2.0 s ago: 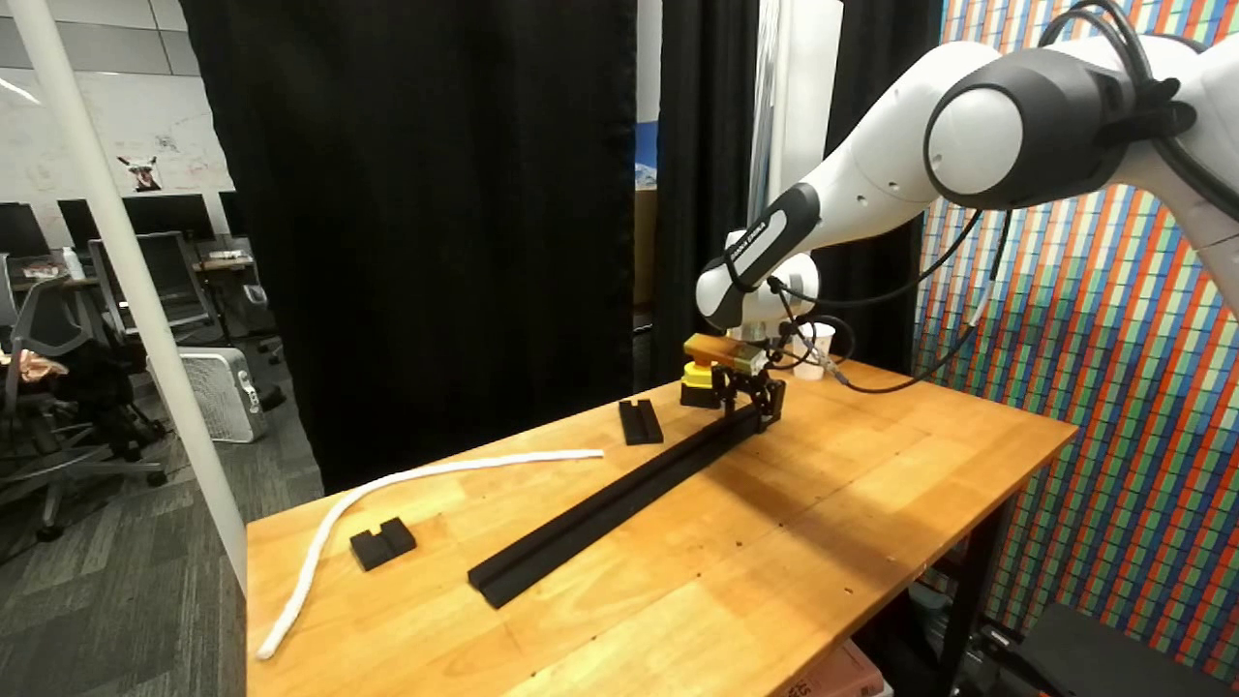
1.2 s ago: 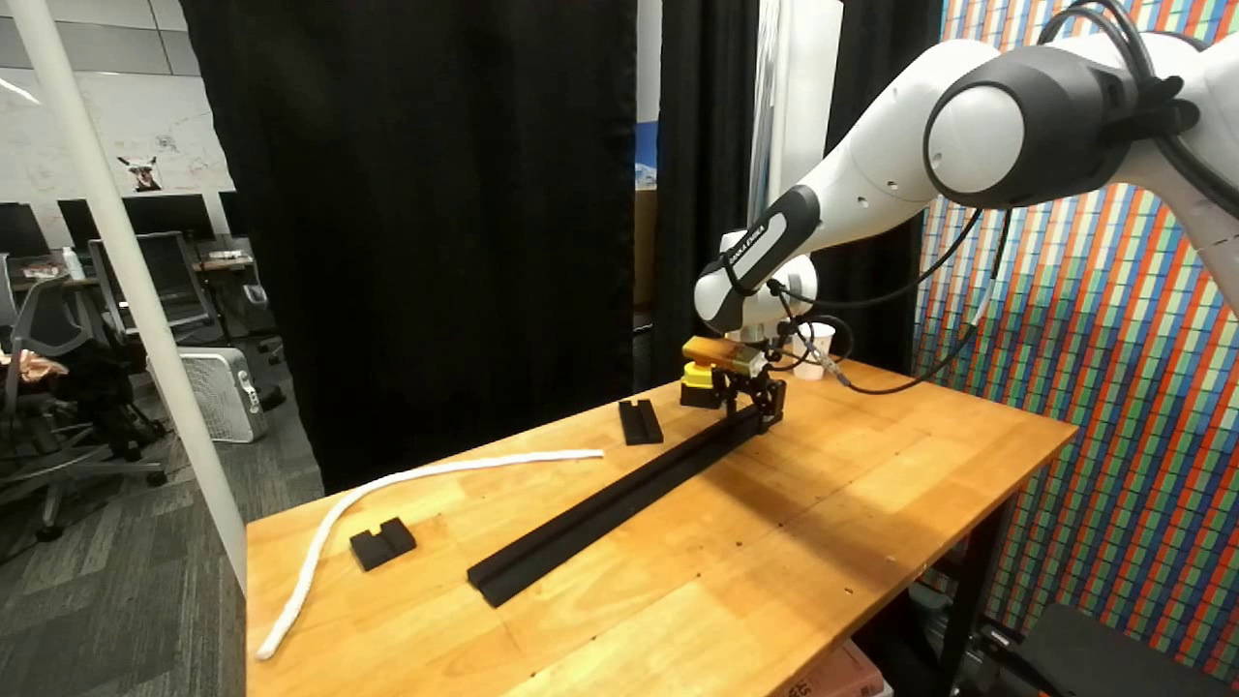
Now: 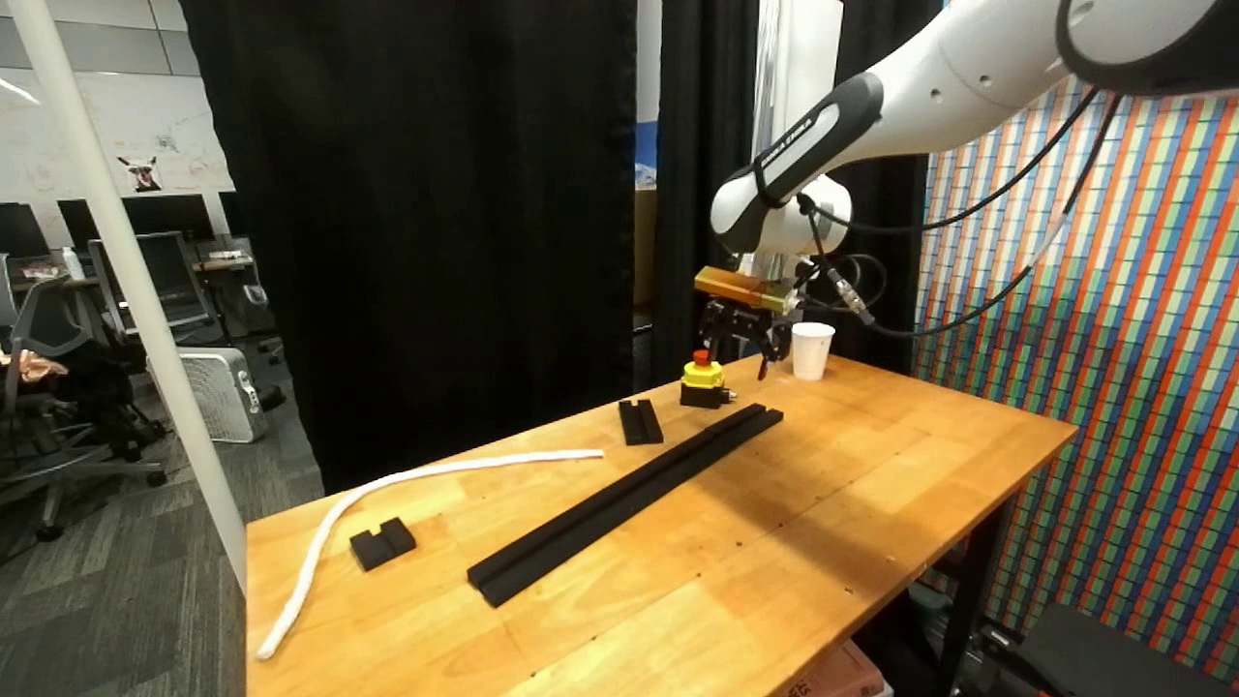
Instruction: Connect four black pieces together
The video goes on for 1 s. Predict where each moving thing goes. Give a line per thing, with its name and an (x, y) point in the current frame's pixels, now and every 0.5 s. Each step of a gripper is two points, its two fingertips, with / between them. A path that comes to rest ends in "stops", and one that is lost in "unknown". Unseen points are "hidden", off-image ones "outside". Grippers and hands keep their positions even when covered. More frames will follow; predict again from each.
gripper: (762, 379)/(715, 363) (815, 355)/(753, 343) (922, 355)/(852, 358)

